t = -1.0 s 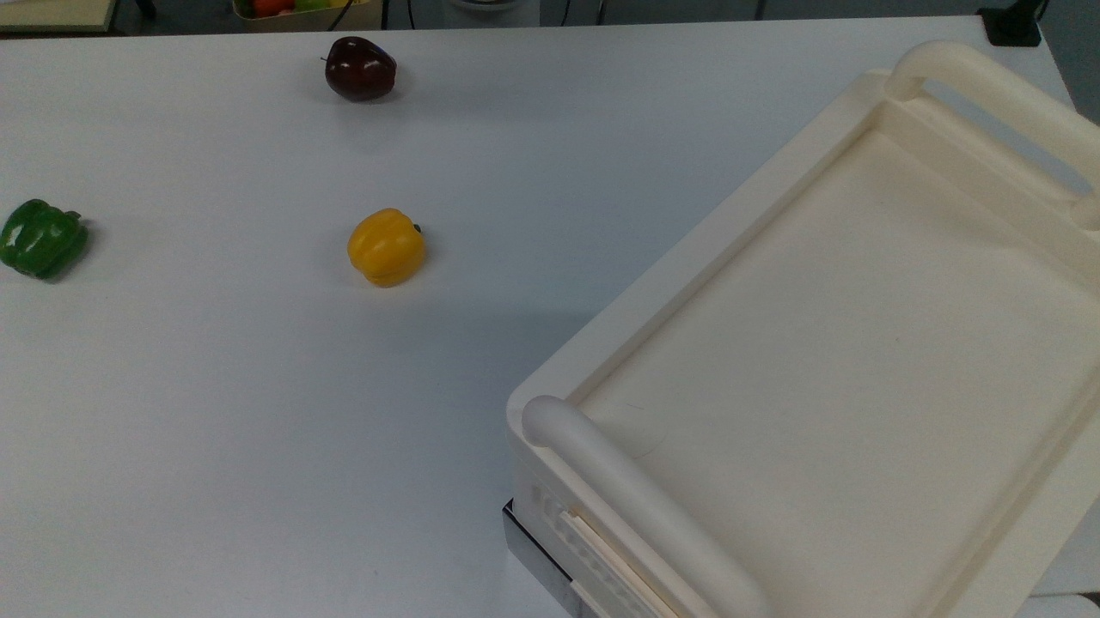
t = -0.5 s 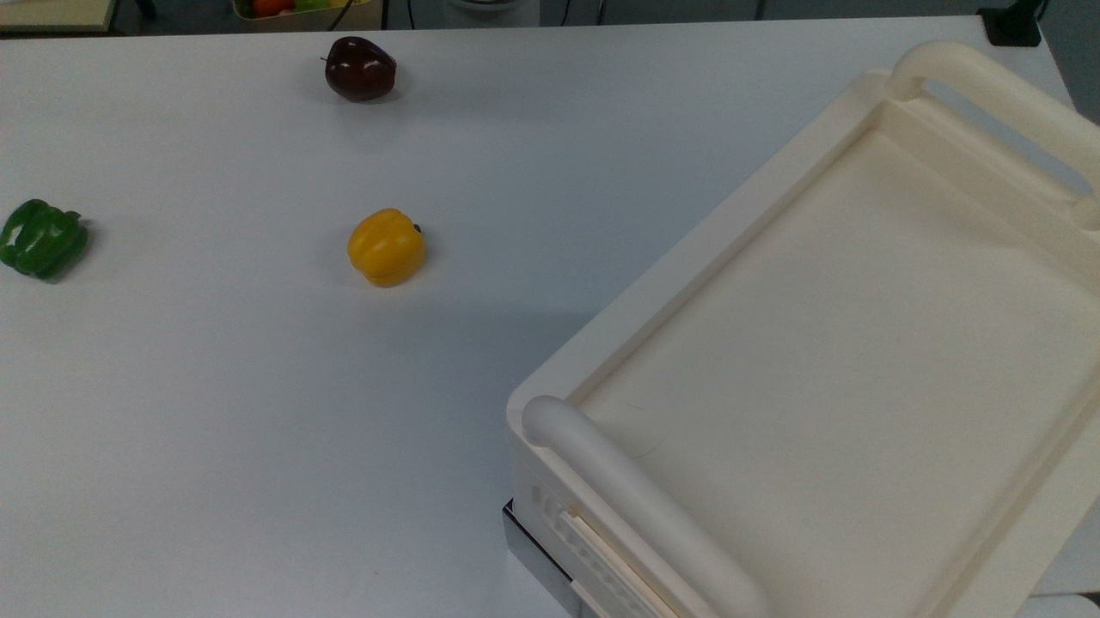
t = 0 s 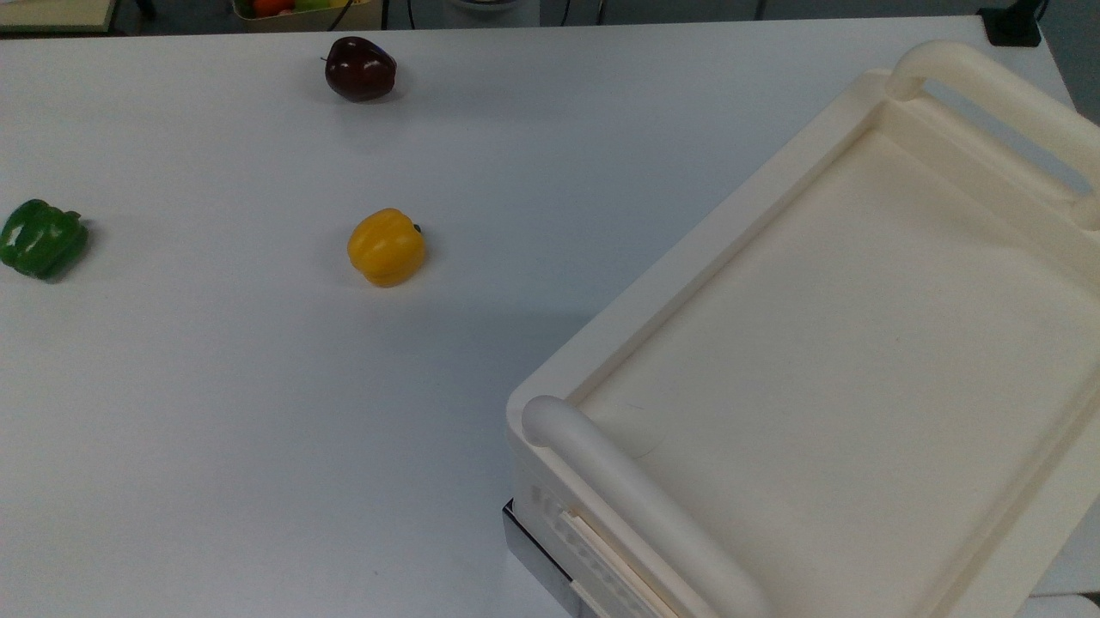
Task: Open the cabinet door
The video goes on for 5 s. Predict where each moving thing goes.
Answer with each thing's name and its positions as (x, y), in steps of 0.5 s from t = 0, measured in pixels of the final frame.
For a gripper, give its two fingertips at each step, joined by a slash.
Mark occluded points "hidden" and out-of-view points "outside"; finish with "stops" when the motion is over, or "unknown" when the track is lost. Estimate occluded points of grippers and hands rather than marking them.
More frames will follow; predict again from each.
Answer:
gripper: outside outside outside outside (272, 2)/(362, 3) (337, 75)/(429, 62) (478, 86)/(574, 46) (596, 121)/(697, 72) (678, 139)/(777, 86) (679, 204)/(776, 158) (720, 210)/(780, 180)

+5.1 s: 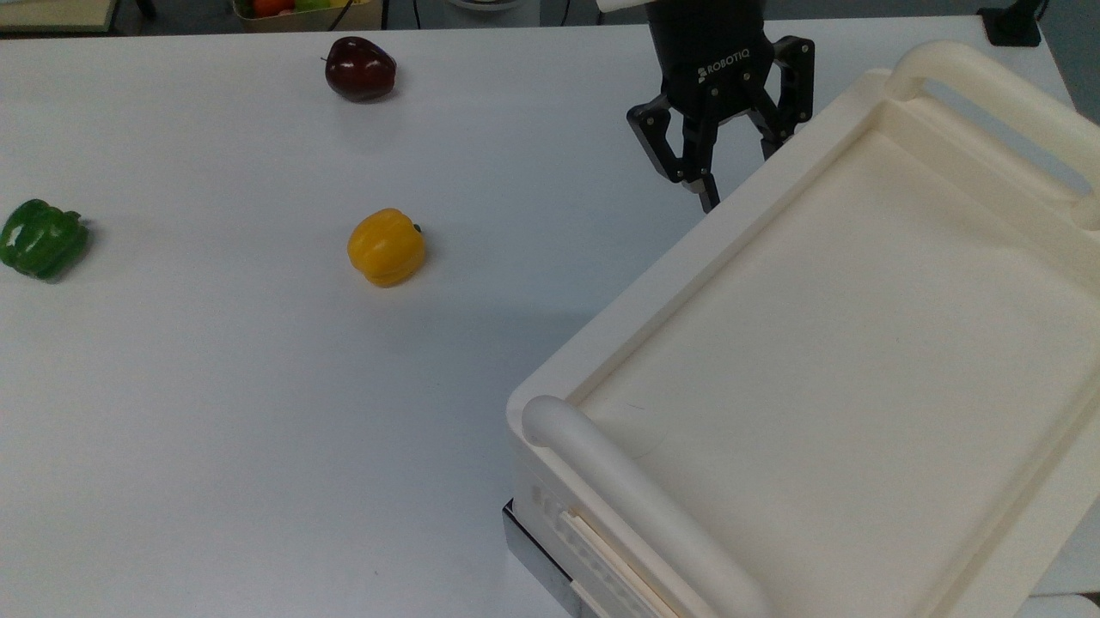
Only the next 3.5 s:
cream cabinet door with copper handle: hidden hidden hidden (708, 227) (645, 213) (611, 203) (598, 198) (592, 196)
gripper: (724, 213)/(784, 183) (744, 232)/(800, 204) (766, 233)/(785, 223) (758, 225)/(777, 216) (663, 160)/(681, 152) (398, 58)/(482, 33) (278, 43)/(372, 33) (213, 13)/(305, 28)

